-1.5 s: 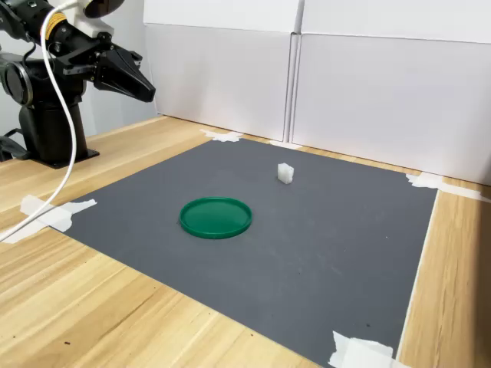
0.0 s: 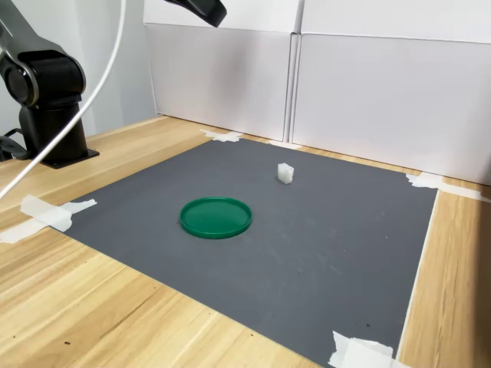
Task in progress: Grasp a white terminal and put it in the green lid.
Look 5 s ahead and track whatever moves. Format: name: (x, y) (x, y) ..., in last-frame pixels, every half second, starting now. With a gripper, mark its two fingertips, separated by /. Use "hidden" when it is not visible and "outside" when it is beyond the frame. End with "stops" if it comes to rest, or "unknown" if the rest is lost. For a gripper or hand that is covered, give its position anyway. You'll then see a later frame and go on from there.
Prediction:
white terminal block: (285, 173) (285, 173) (285, 173) (285, 173) (285, 173) (285, 173) (285, 173) (285, 173) (285, 173) (280, 173) (258, 174)
black robot gripper: (221, 21)/(219, 21) (256, 51)/(251, 51) (282, 69)/(269, 71) (313, 77)/(284, 77) (314, 113)/(284, 108) (306, 142)/(278, 133) (299, 170)/(271, 158) (296, 179)/(271, 168) (290, 178)/(275, 170) (285, 178)/(271, 170) (263, 180)/(250, 172)

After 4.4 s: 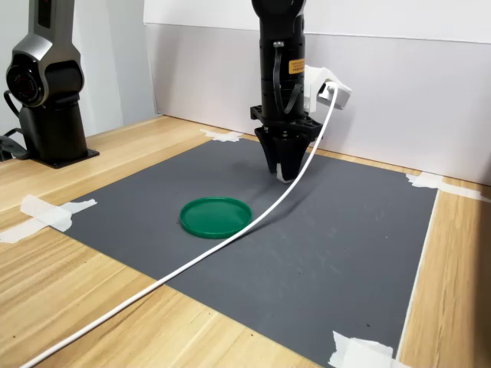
white terminal block: (285, 173) (263, 174) (241, 176) (219, 177) (215, 187) (212, 197) (206, 205) (202, 207) stops
black robot gripper: (290, 178)/(275, 170) (267, 180)/(254, 171) (245, 181)/(233, 173) (222, 183)/(212, 174) (223, 193)/(211, 181) (224, 202)/(211, 189) (232, 205)/(216, 191) (257, 126)/(244, 121) outside outside (140, 56)/(137, 53)

